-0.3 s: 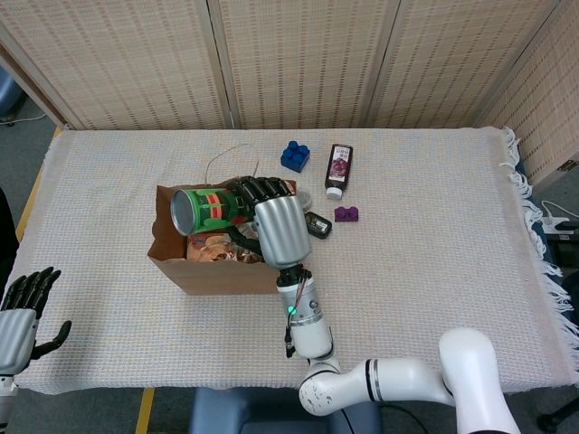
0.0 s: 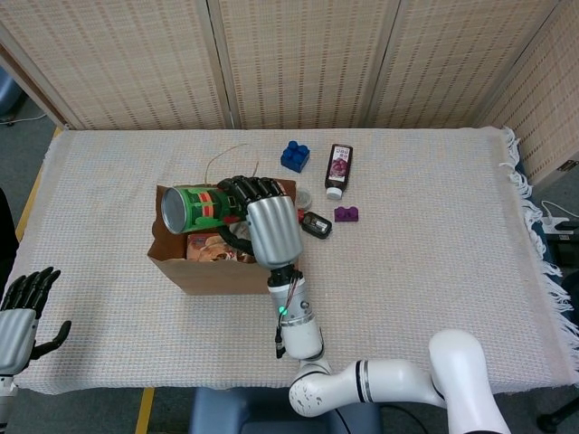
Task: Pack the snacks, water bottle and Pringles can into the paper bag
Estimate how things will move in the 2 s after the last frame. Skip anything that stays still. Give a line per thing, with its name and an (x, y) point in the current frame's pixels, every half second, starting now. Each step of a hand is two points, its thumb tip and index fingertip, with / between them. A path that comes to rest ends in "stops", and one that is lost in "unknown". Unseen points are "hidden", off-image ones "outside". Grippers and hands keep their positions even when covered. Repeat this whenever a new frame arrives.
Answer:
green Pringles can: (219, 205) (227, 231) (232, 247) stops
right robot hand: (218, 225)/(219, 184) (230, 235)/(228, 180) (288, 253)/(283, 193) (401, 283)/(398, 226) (459, 298)/(461, 241)

